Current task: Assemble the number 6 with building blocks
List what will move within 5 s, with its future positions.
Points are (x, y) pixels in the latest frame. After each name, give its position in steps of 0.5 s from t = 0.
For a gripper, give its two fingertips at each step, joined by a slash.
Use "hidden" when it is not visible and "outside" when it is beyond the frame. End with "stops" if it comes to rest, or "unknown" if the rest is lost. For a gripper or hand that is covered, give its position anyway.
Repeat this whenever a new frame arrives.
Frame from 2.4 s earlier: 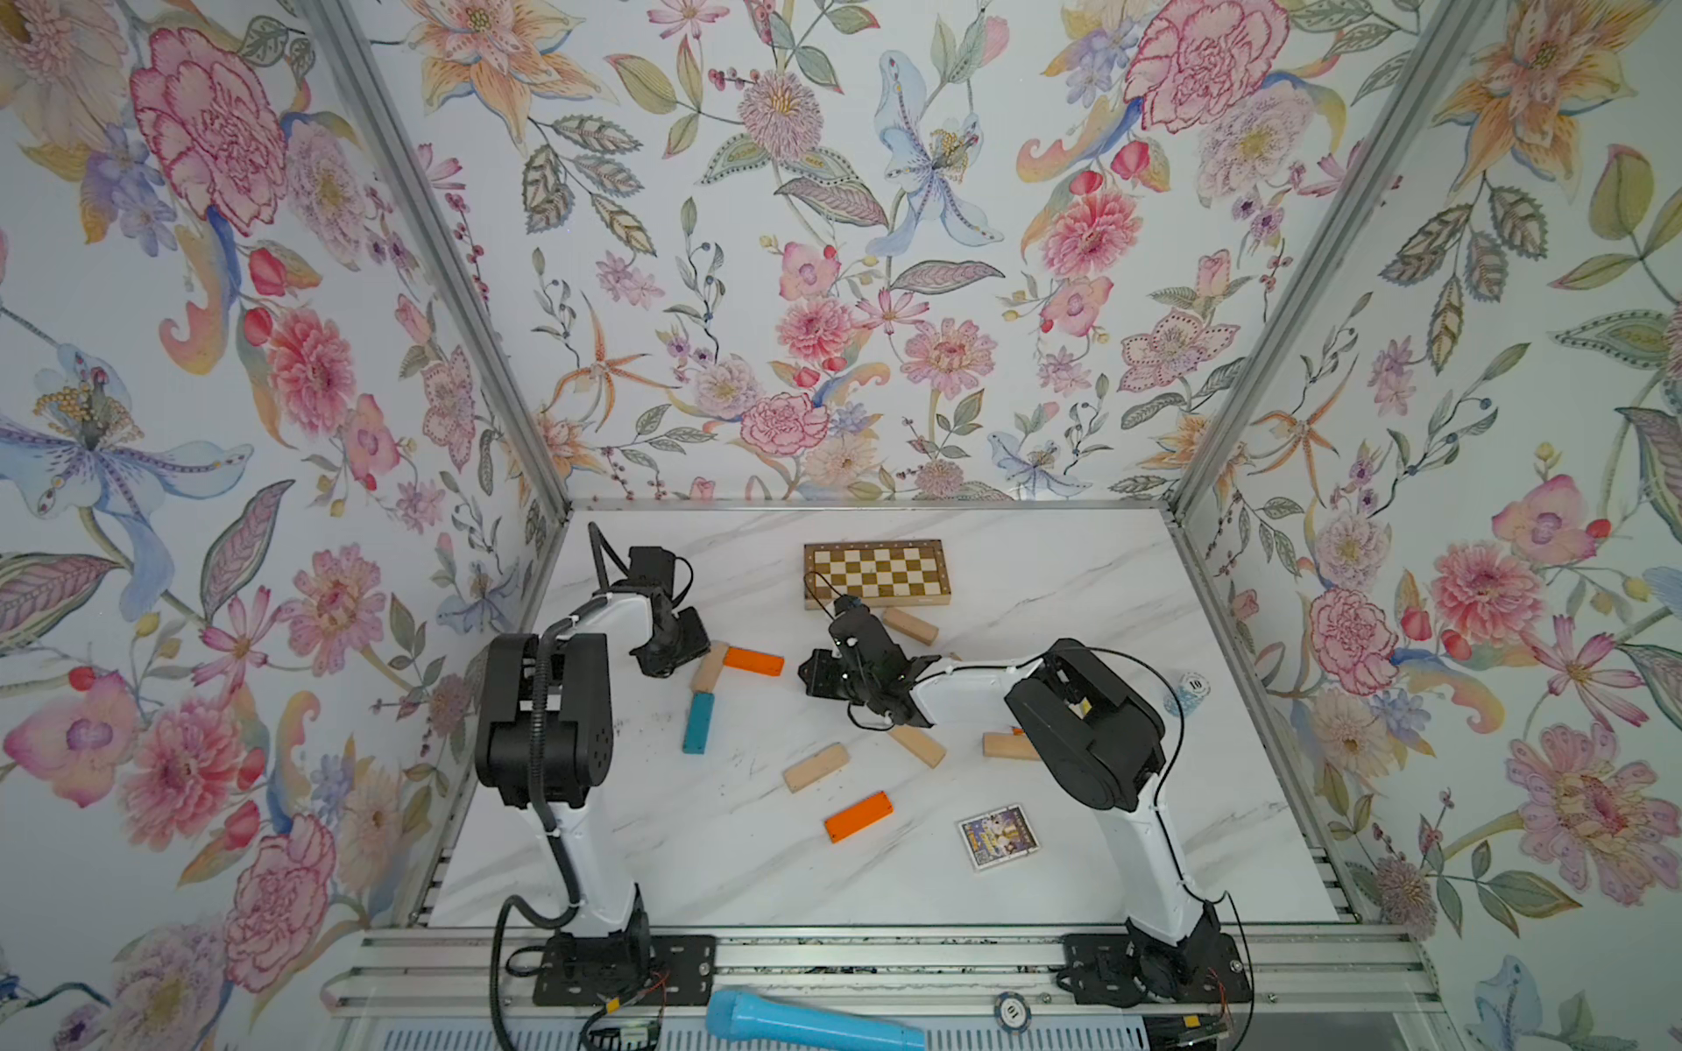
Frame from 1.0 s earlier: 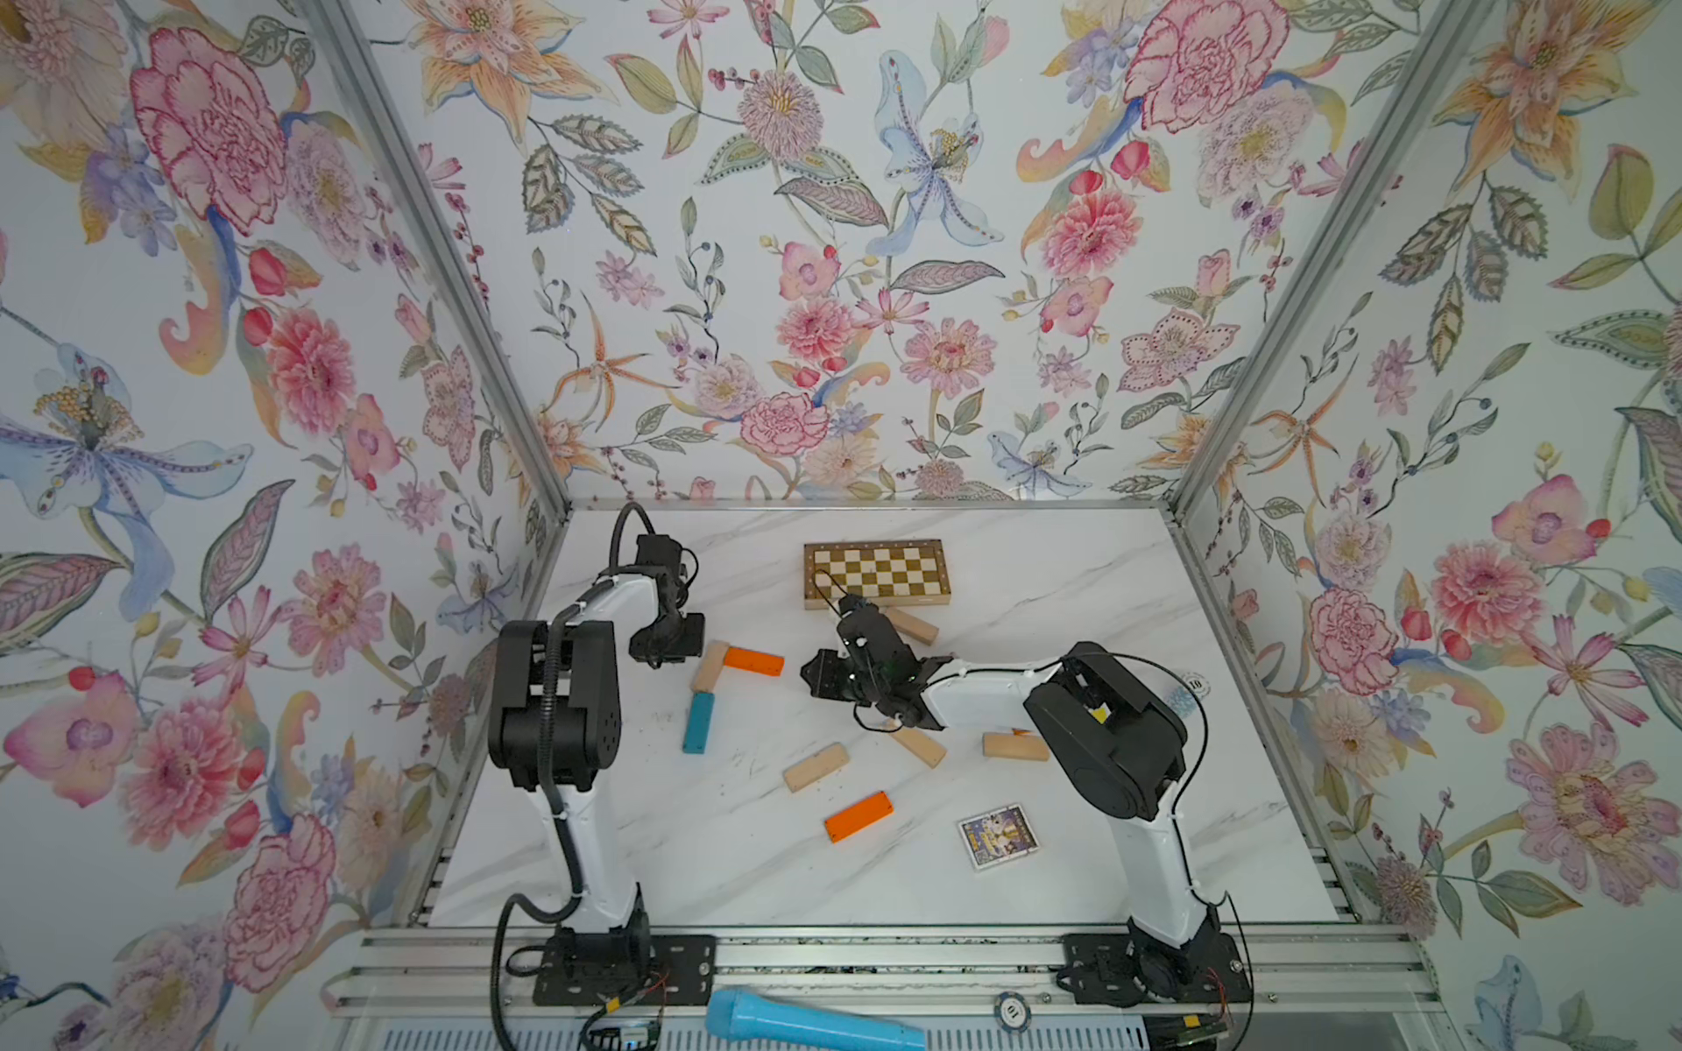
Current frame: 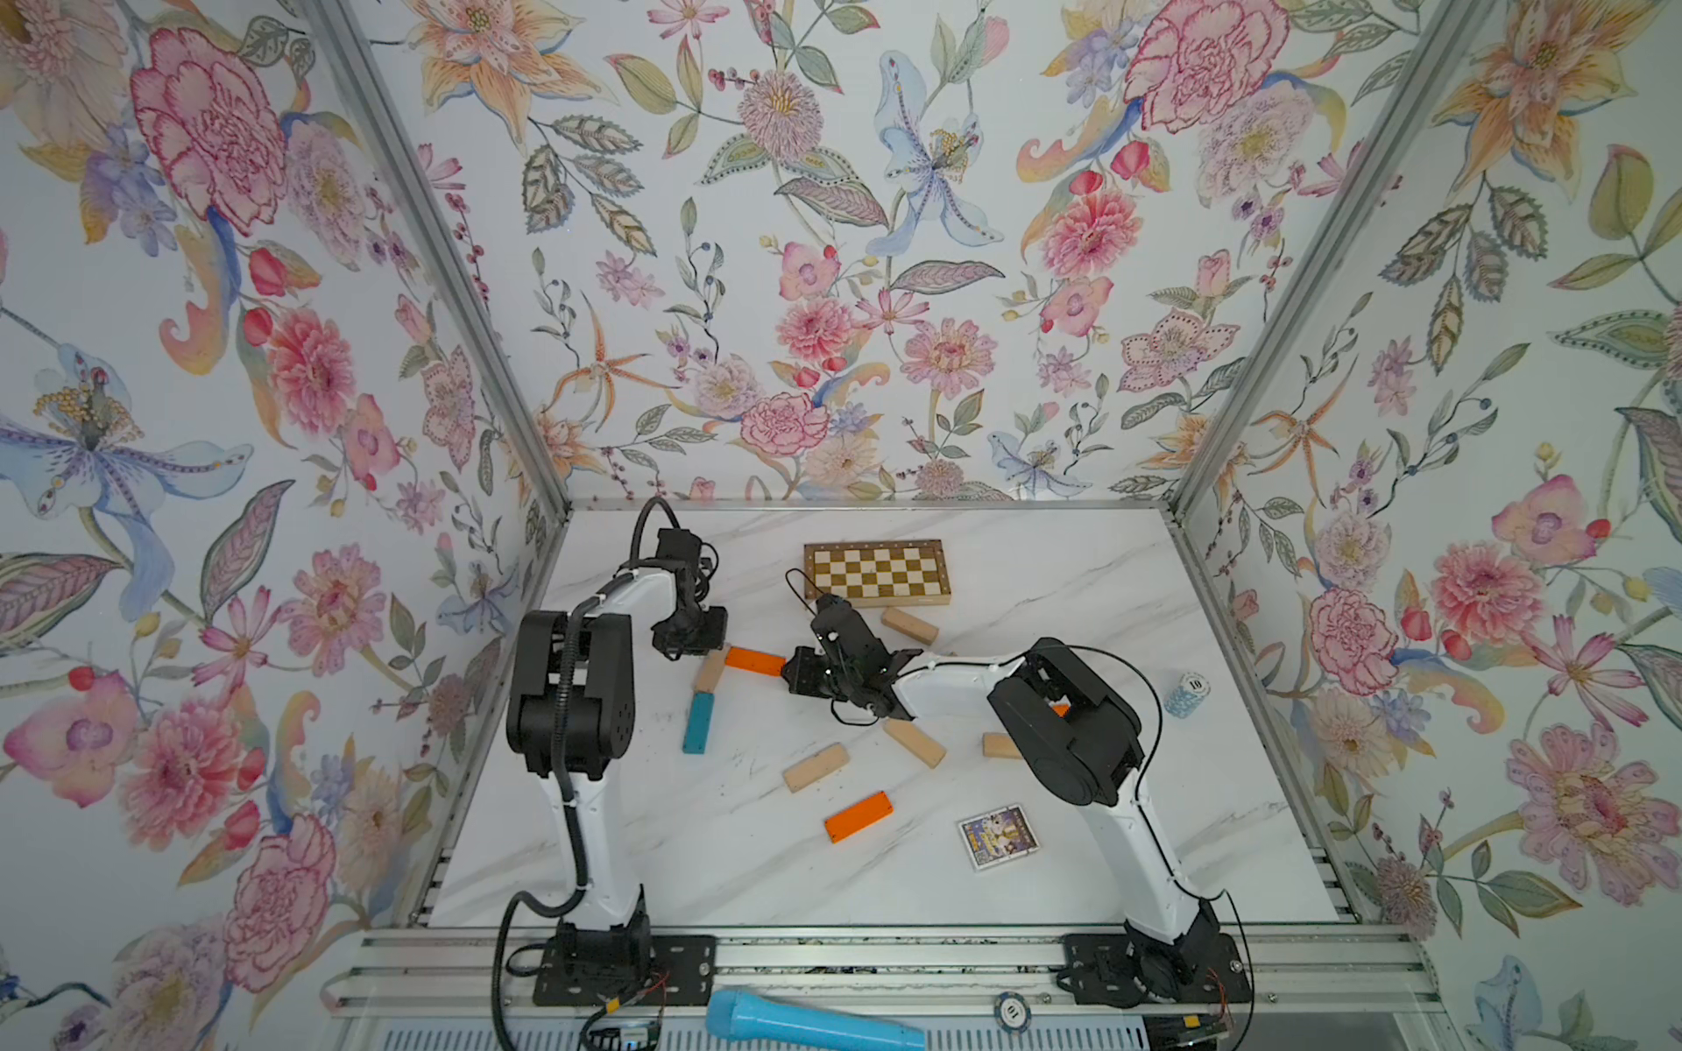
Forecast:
robot's left gripper: (709, 648)/(710, 648) (710, 649)/(711, 649) (709, 650)/(710, 650) (694, 651)/(709, 648) (653, 647)/(680, 641) (666, 703)/(706, 695) (675, 722)/(713, 717) (672, 725)/(711, 721) (672, 728)/(708, 724) (682, 737)/(713, 734) (690, 736)/(711, 734)
robot's right gripper: (781, 671)/(788, 672) (783, 665)/(790, 666) (784, 664)/(791, 664) (790, 661)/(797, 662) (821, 659)/(830, 659) (855, 635)/(866, 635) (870, 652)/(887, 646) (877, 671)/(897, 658) stops

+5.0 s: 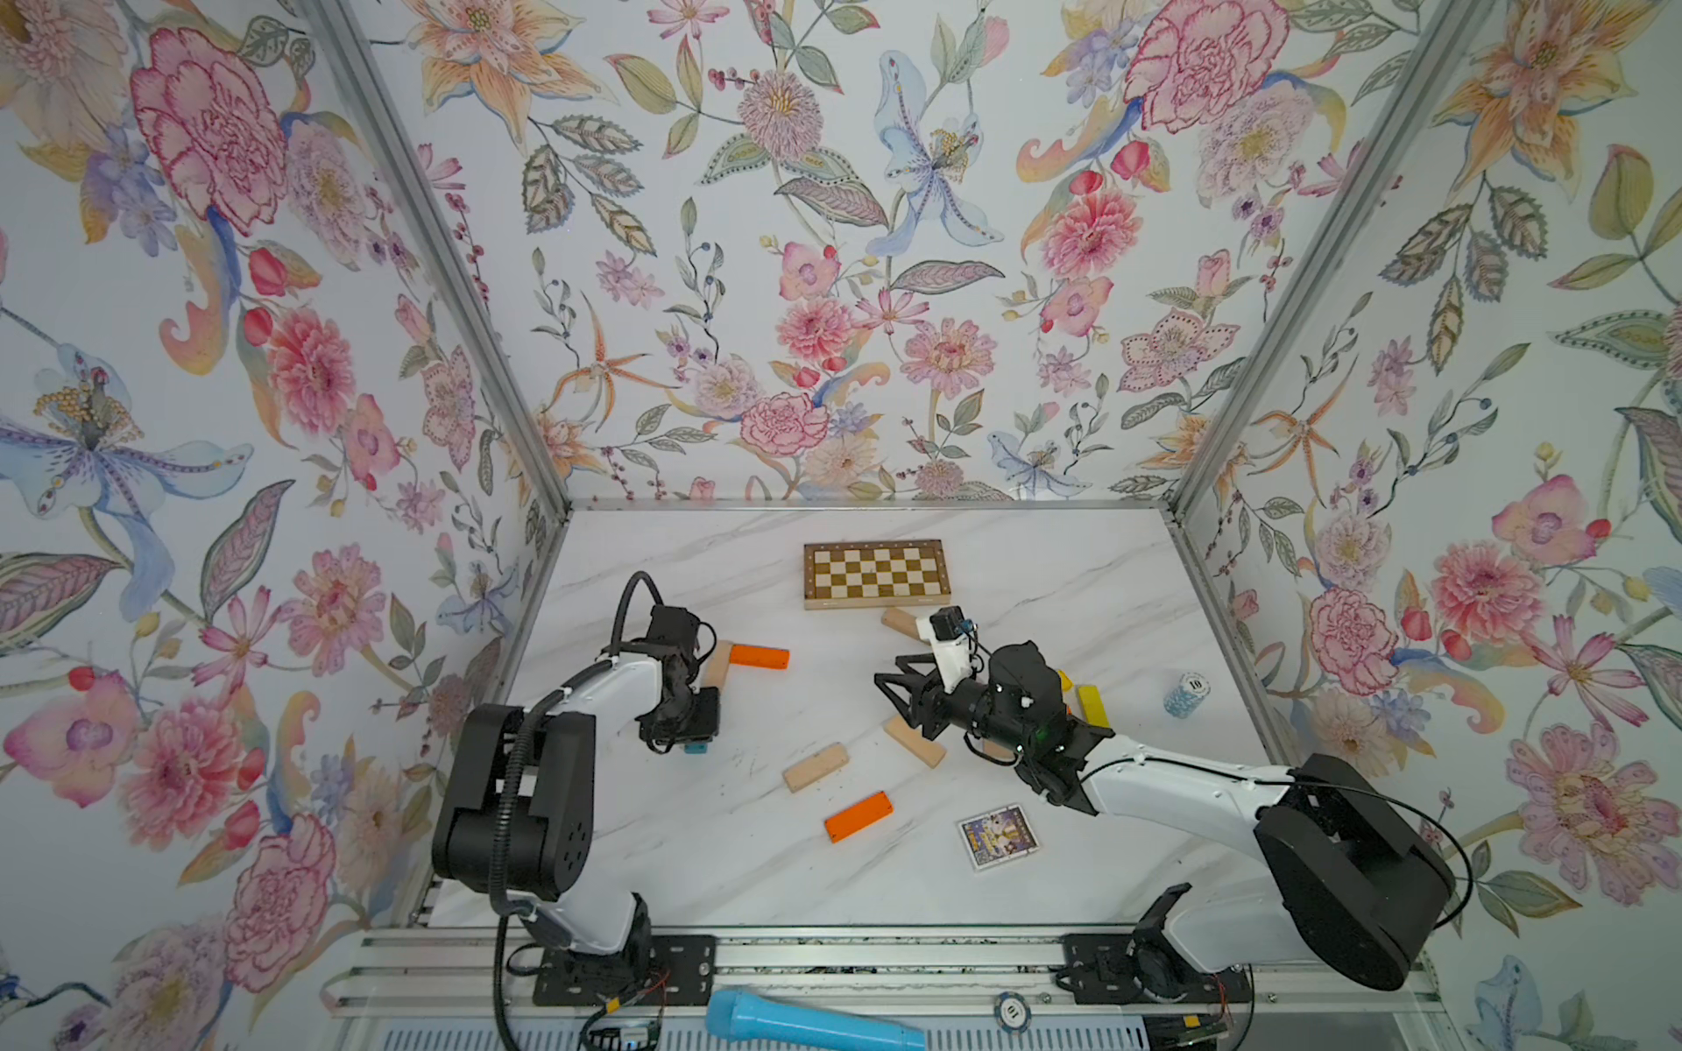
robot's left gripper: (690, 736)/(711, 734) (693, 735)/(714, 733) (698, 735)/(722, 733) (683, 732)/(717, 729) (742, 722)/(751, 721) (739, 738)/(747, 737) (727, 738)/(735, 737) (721, 737)/(728, 736) (717, 735)/(731, 735) (731, 704)/(756, 702) (735, 707)/(757, 707)
robot's right gripper: (876, 678)/(896, 663) (878, 675)/(898, 660) (878, 675)/(898, 660) (884, 669)/(904, 655) (920, 634)/(941, 625) (922, 637)/(943, 630) (921, 638)/(942, 631) (917, 641)/(938, 634) (914, 643)/(934, 636) (922, 638)/(944, 630) (932, 641)/(954, 634)

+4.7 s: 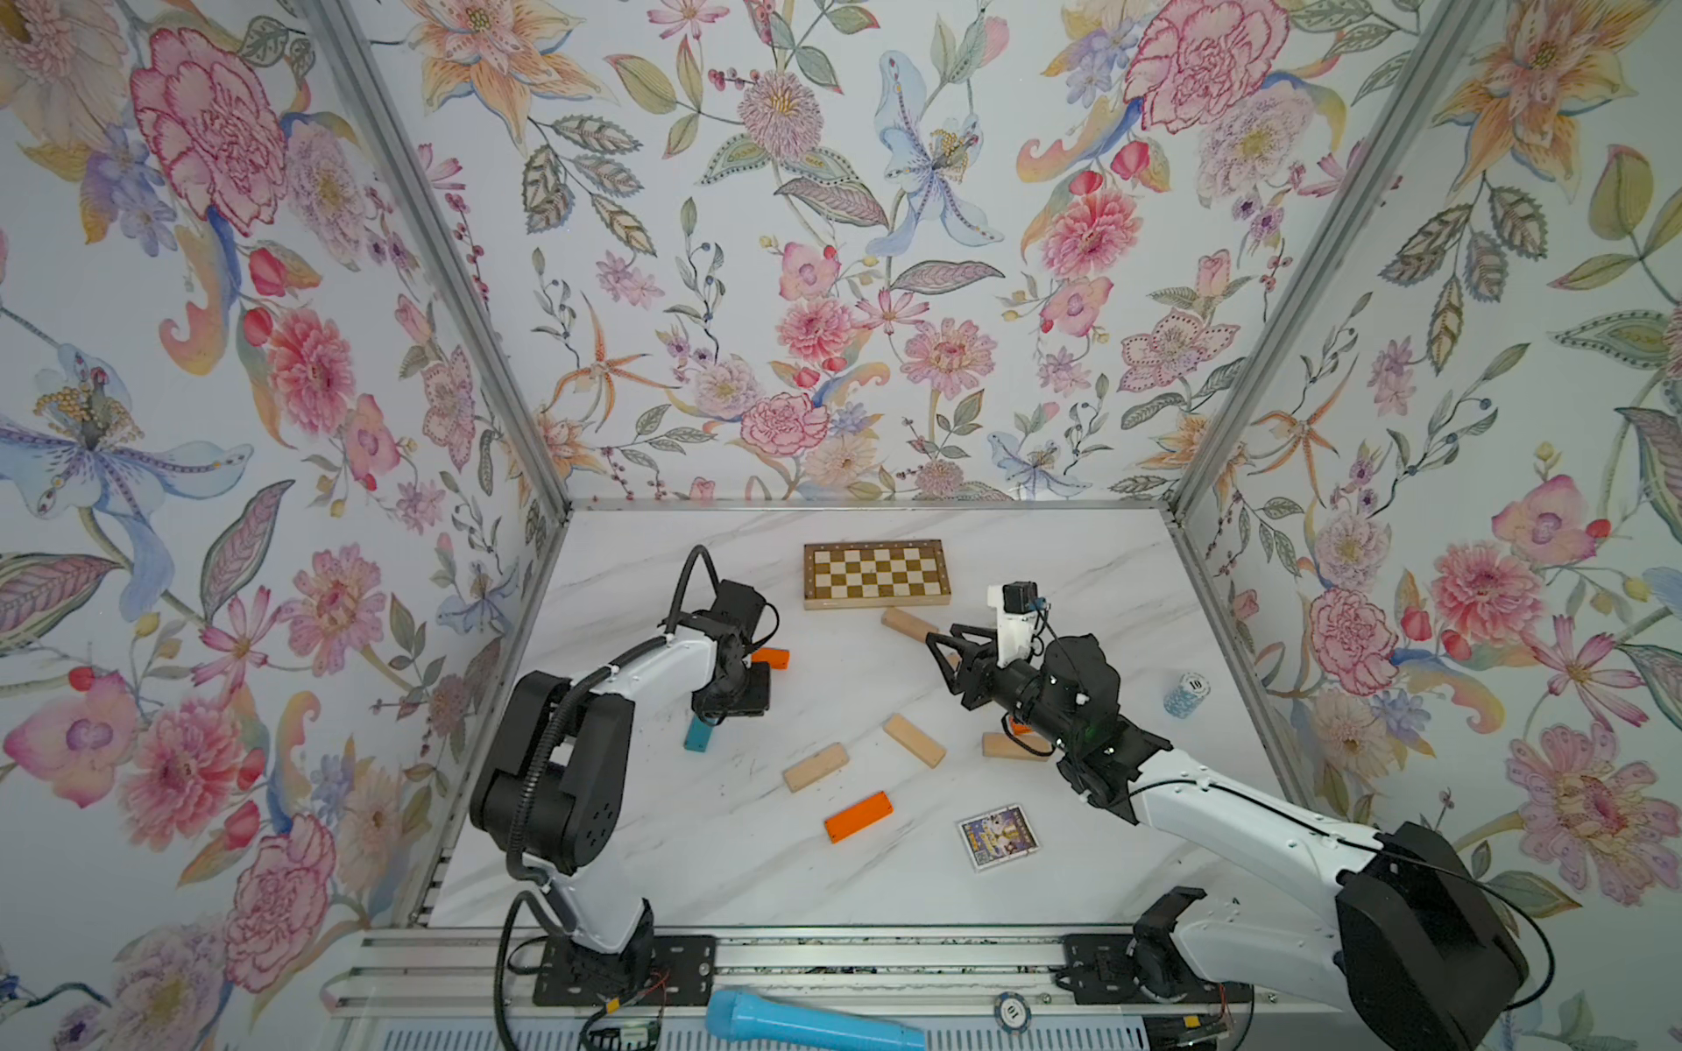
robot's left gripper: (734, 708)/(758, 707) (733, 705)/(754, 704) (728, 702)/(748, 702) (727, 701)/(748, 702) (727, 700)/(748, 701) (725, 701)/(749, 702) (733, 684)/(764, 685) (712, 624)/(777, 623) (668, 637)/(736, 630) (652, 636)/(721, 627) (617, 636)/(688, 620)
robot's right gripper: (928, 637)/(950, 630) (932, 641)/(955, 634) (932, 641)/(955, 635) (930, 643)/(953, 637) (929, 647)/(952, 640) (929, 647)/(952, 641) (933, 655)/(957, 649) (917, 683)/(949, 683) (897, 735)/(928, 717) (911, 754)/(933, 730) (920, 762)/(931, 745)

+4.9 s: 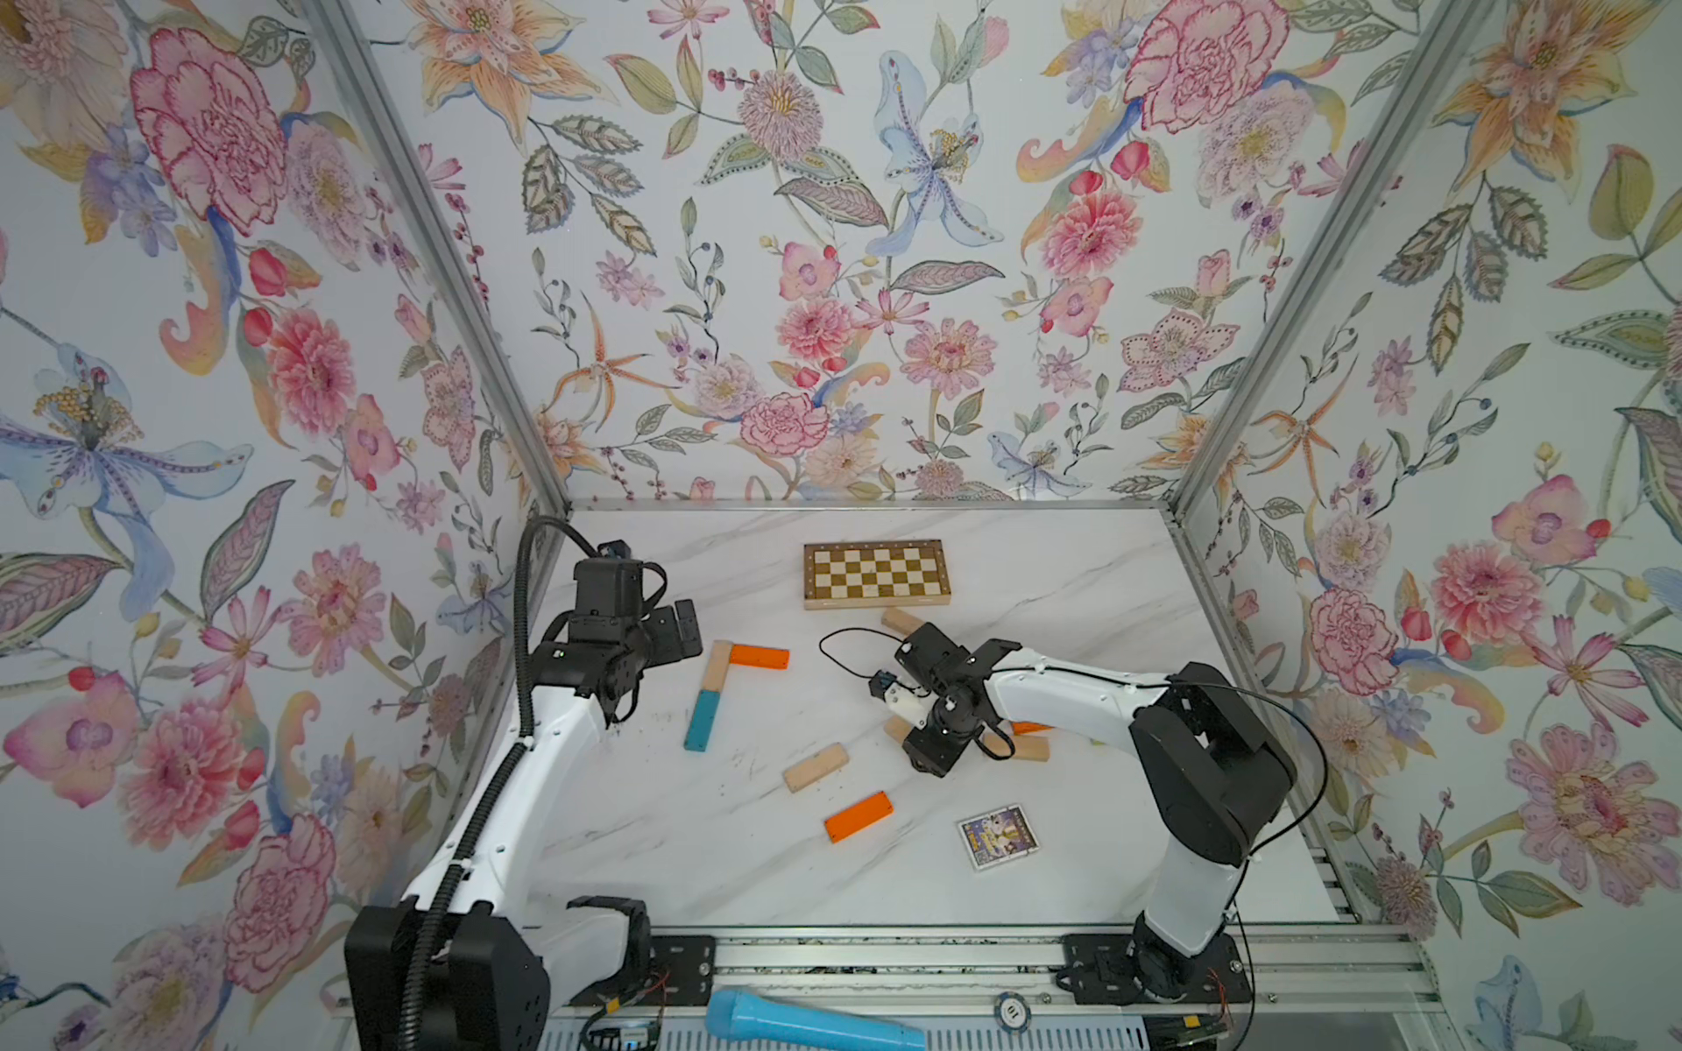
plain wooden block: (915, 741) (891, 717) (831, 702) (794, 707) (767, 723) stops
robot's left gripper: (618, 636)/(689, 621) (603, 637)/(674, 619) (590, 641)/(661, 621) (549, 661)/(620, 631) (541, 671)/(611, 639) (557, 680)/(624, 651) (584, 694)/(637, 674) (625, 715)/(627, 715) (639, 718)/(640, 718) stops
robot's right gripper: (917, 767)/(934, 744) (911, 737)/(917, 726) (839, 706)/(844, 693) (806, 717)/(810, 704) (784, 734)/(788, 714) (769, 722)/(778, 690) (818, 696)/(821, 693) (811, 710)/(812, 710) (802, 716)/(802, 715) (794, 729)/(798, 725) (787, 739)/(797, 729)

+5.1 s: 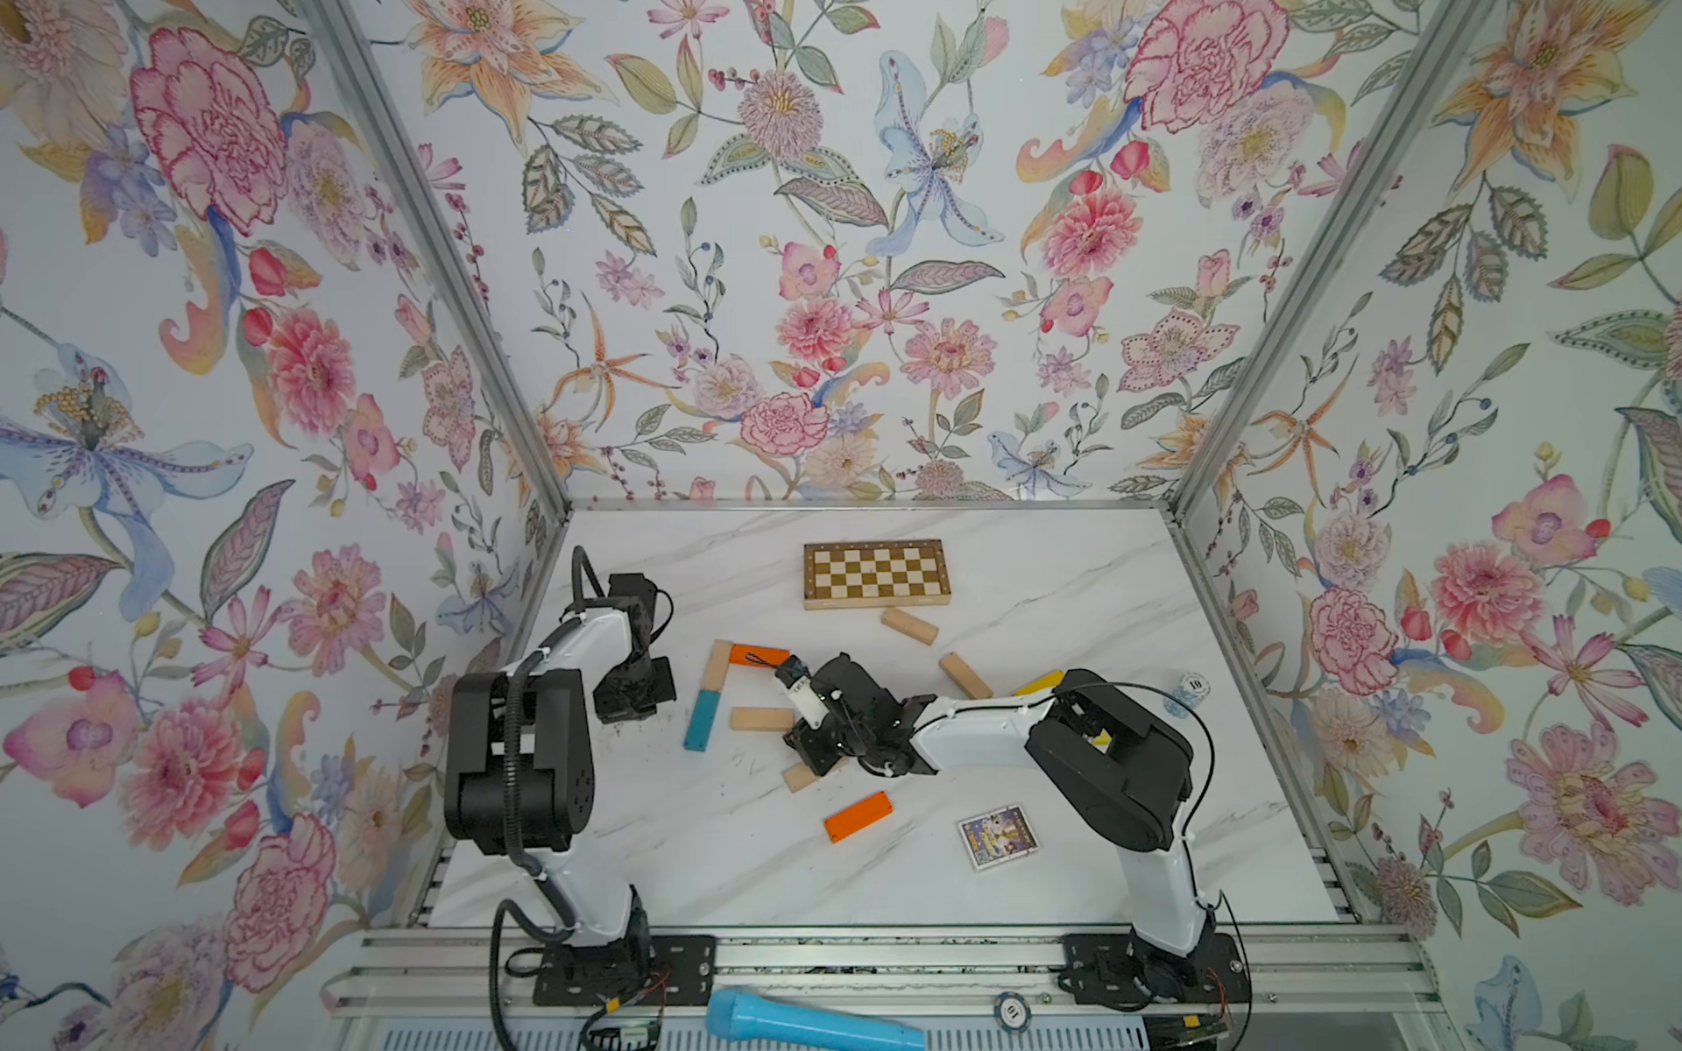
robot's left gripper: (643, 717)/(644, 716) (647, 714)/(648, 713) (663, 718)/(664, 718) (676, 718)/(677, 717) (681, 705)/(682, 704) (688, 699)/(689, 699) stops

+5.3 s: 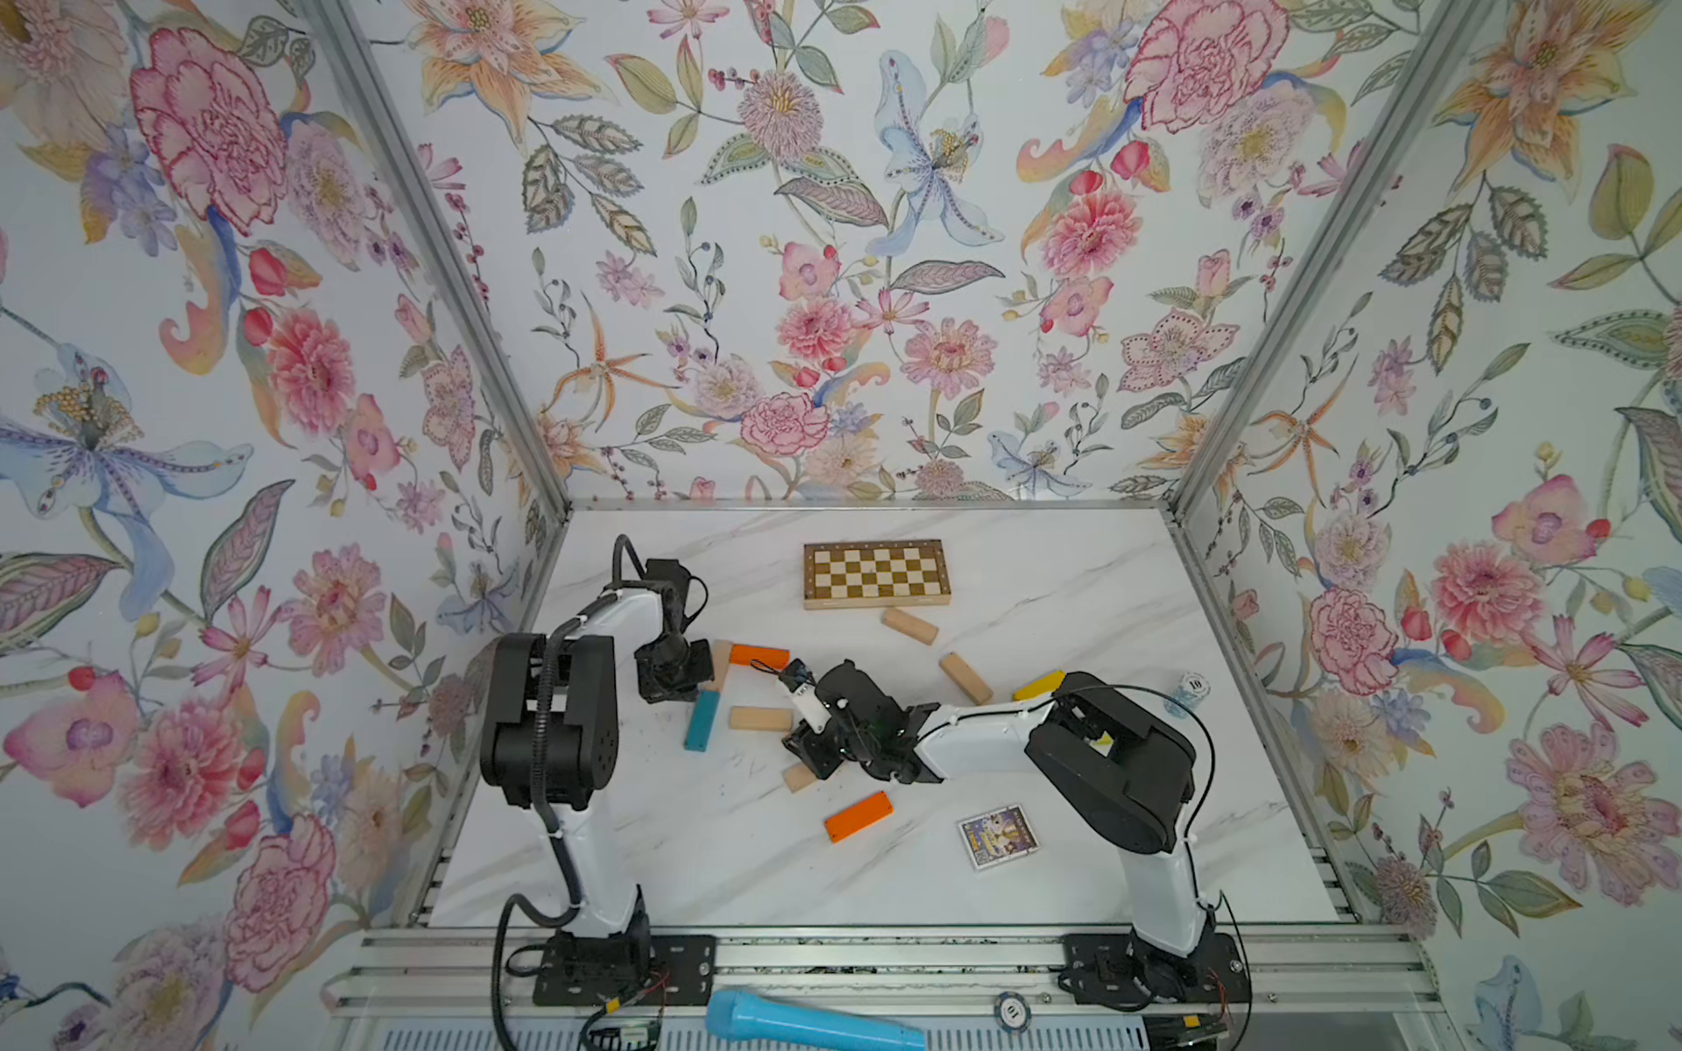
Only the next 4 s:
robot's right gripper: (785, 743)/(801, 727) (778, 738)/(788, 729) (774, 740)/(783, 733) (769, 740)/(782, 728) (776, 743)/(793, 714) (766, 734)/(779, 703) stops

